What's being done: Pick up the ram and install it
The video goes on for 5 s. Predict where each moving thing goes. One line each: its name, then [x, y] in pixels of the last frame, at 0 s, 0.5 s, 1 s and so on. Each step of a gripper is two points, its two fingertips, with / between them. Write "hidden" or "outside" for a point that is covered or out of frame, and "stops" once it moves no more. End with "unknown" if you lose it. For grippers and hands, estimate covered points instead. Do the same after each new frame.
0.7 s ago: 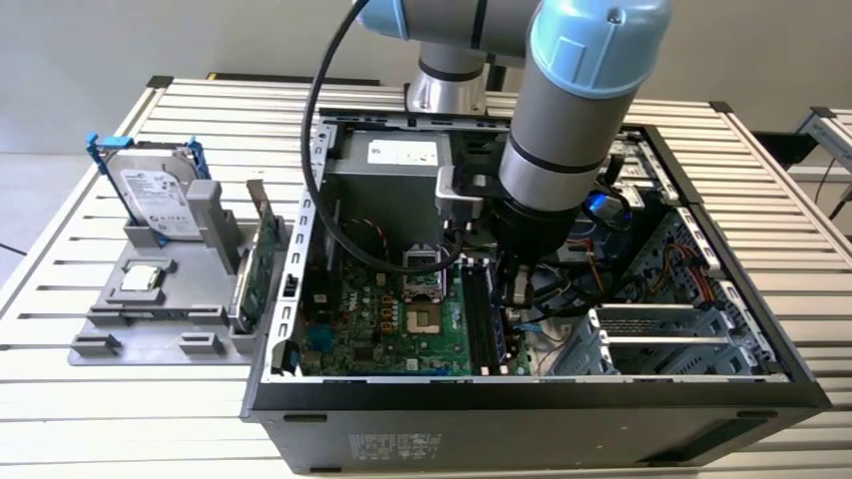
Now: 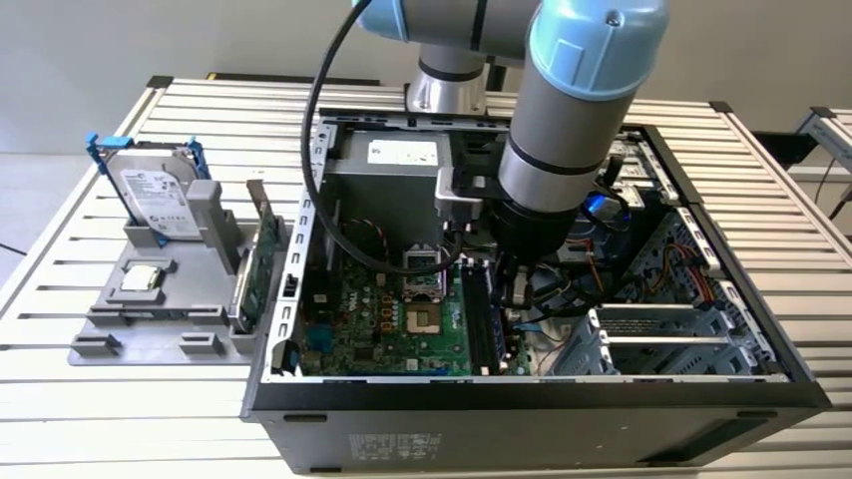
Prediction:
gripper: [500, 302]/[500, 302] [501, 299]/[501, 299] [503, 292]/[503, 292] [505, 286]/[505, 286] [507, 281]/[507, 281] [510, 275]/[510, 275] [512, 269]/[512, 269] [514, 264]/[514, 264] [515, 260]/[515, 260] [515, 257]/[515, 257] [516, 252]/[516, 252]

